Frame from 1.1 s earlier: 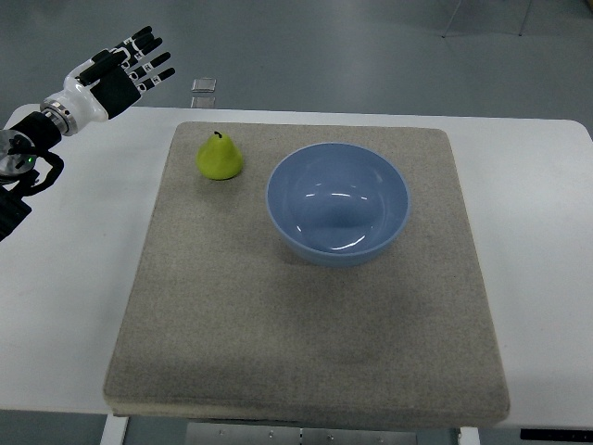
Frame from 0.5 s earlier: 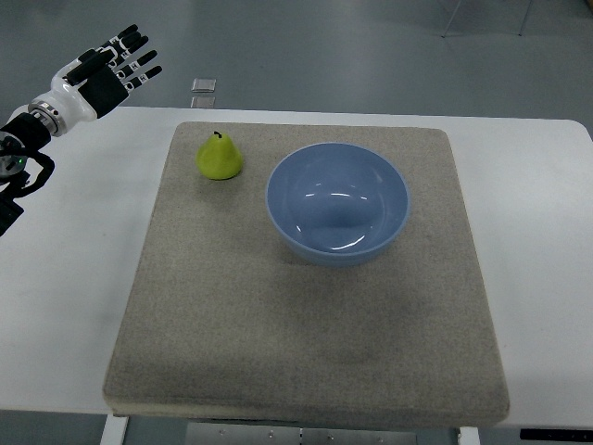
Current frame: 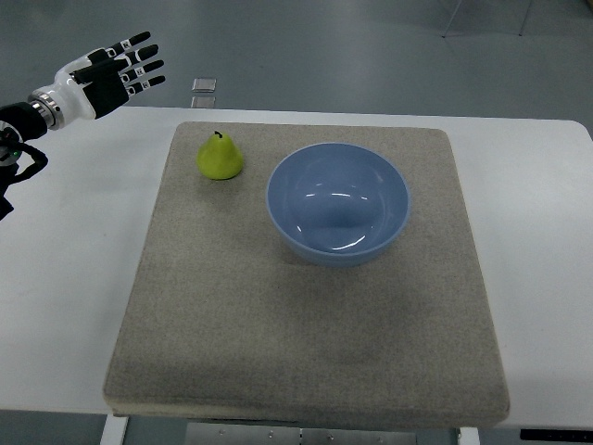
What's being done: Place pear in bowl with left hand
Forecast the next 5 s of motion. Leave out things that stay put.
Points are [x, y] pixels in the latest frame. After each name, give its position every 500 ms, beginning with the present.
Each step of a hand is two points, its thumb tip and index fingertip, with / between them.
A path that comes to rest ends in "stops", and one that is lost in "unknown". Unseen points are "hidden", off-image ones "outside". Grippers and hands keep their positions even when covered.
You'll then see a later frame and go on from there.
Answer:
black and white robot hand: [127, 62]/[149, 34] [172, 85]/[169, 40] [172, 100]/[182, 42] [172, 106]/[189, 44] [177, 116]/[202, 52] [176, 126]/[204, 64] [180, 143]/[213, 84] [191, 161]/[225, 104] [212, 177]/[243, 123] [210, 183]/[241, 129] [209, 185]/[238, 136]

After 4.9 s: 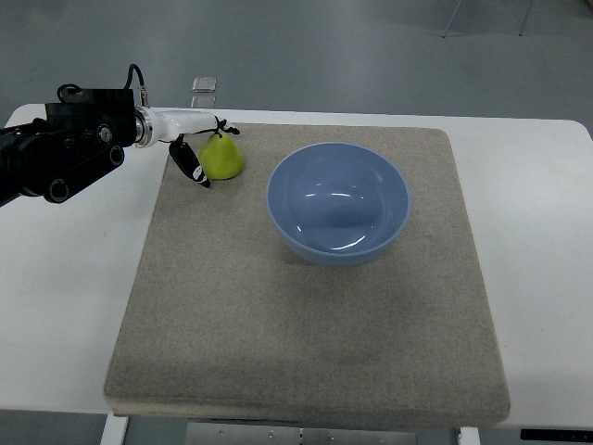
green pear: [220, 158] [219, 156] [221, 135] [243, 120] [292, 157] [333, 191] [339, 215] [330, 218] stops
black and white robot hand: [208, 186]/[239, 133] [211, 181]/[235, 140] [214, 160]/[236, 119] [235, 146]/[262, 105] [278, 181]/[314, 144] [309, 210]/[354, 171] [292, 193]/[342, 140] [261, 113]/[287, 54] [176, 65]/[205, 17] [140, 59]/[173, 25] [138, 65]/[173, 39]

